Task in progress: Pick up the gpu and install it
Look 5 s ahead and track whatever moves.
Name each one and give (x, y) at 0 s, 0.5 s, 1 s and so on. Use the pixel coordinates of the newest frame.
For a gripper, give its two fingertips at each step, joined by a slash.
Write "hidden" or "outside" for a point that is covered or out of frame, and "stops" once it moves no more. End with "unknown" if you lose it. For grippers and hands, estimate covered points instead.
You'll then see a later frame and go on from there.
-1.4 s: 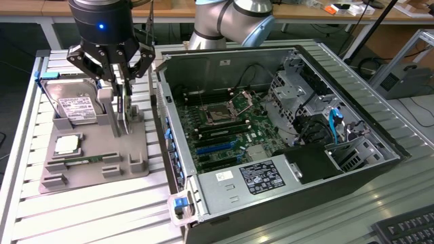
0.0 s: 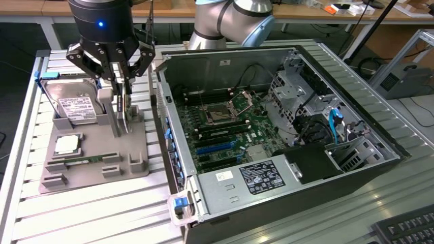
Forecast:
graphics card: (122, 101) (122, 100) (122, 100) (121, 99) (121, 98) (121, 97) (121, 96) (121, 95) (121, 94) stops
gripper: (149, 88)/(141, 89) (149, 88)/(141, 88) (149, 87)/(140, 88) (149, 87)/(140, 87) (149, 86)/(140, 86) (149, 85)/(140, 85) (148, 83)/(140, 84) (148, 83)/(140, 83) (148, 81)/(139, 82) stops

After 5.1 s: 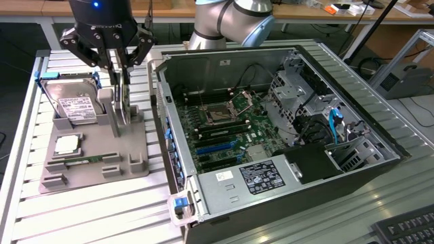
graphics card: (120, 91) (120, 89) (120, 88) (119, 86) (119, 85) (119, 83) (119, 82) (119, 81) (118, 80) stops
gripper: (148, 79)/(139, 79) (147, 77)/(139, 78) (147, 76)/(138, 77) (147, 75)/(138, 75) (147, 73)/(138, 74) (147, 72)/(138, 73) (147, 71)/(137, 71) (146, 70)/(137, 70) stops

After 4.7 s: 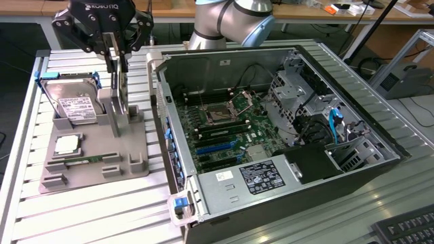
graphics card: (118, 78) (117, 77) (117, 76) (117, 75) (117, 74) (117, 73) (117, 72) (117, 71) (117, 70) stops
gripper: (146, 67)/(137, 68) (146, 66)/(137, 67) (146, 65)/(136, 66) (146, 65)/(136, 65) (146, 64)/(136, 64) (145, 63)/(136, 63) (145, 62)/(136, 62) (145, 61)/(136, 62) (145, 60)/(136, 61) stops

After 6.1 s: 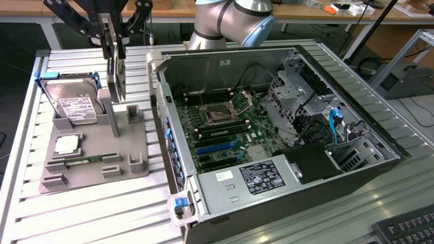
graphics card: (115, 64) (115, 62) (114, 60) (114, 58) (114, 58) (117, 59) (121, 59) (128, 59) (133, 59) (138, 60) (143, 60)
gripper: (144, 54)/(135, 55) (144, 52)/(134, 53) (144, 50)/(134, 50) (144, 49)/(134, 50) (144, 49)/(134, 50) (146, 50)/(136, 50) (151, 50)/(141, 51) (156, 50)/(147, 51) (160, 50)/(150, 51) (165, 50)/(155, 51) (168, 51)/(159, 51)

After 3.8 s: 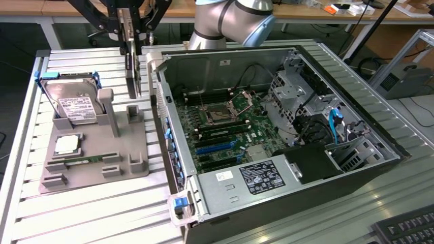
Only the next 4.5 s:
graphics card: (132, 59) (136, 59) (141, 60) (146, 60) (150, 60) (153, 60) (157, 60) (161, 60) (166, 60) (170, 60)
gripper: (159, 50)/(149, 51) (163, 50)/(153, 51) (167, 51)/(158, 51) (170, 51)/(160, 51) (173, 51)/(164, 51) (177, 51)/(167, 51) (180, 51)/(170, 51) (184, 51)/(175, 51) (188, 51)/(178, 51) (191, 50)/(182, 51)

